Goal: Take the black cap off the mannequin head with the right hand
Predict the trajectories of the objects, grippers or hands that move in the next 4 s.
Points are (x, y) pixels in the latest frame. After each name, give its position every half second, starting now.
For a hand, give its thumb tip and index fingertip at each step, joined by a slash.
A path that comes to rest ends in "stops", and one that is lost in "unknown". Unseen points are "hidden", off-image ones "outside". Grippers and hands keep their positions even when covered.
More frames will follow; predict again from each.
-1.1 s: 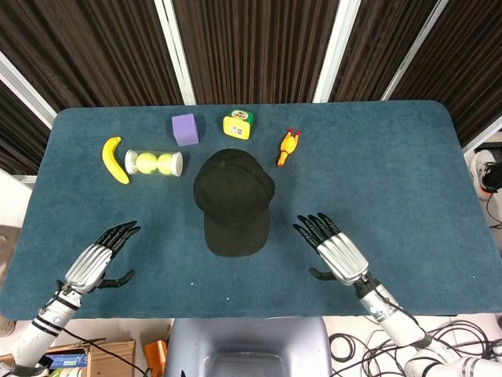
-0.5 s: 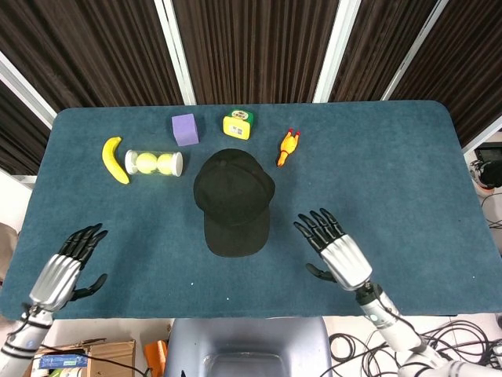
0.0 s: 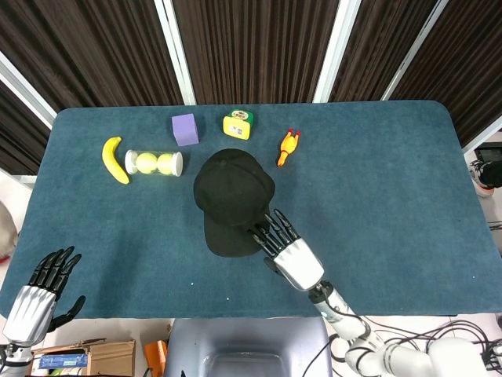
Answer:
black cap: (234, 201) (234, 201) (233, 200) (232, 193) (228, 179) (240, 152) (298, 142) (329, 186) (325, 208)
left robot hand: (84, 297)/(80, 255) (76, 296)/(71, 254) (75, 296)/(70, 254) (74, 296)/(68, 254) (71, 296)/(66, 254) stops
right robot hand: (265, 259)/(249, 231) (251, 259)/(235, 233) (246, 255)/(235, 232) (246, 242)/(240, 227) (244, 222)/(241, 217) (256, 200)/(251, 196) (304, 190)/(299, 185) (330, 221)/(325, 210) (332, 274)/(315, 241)

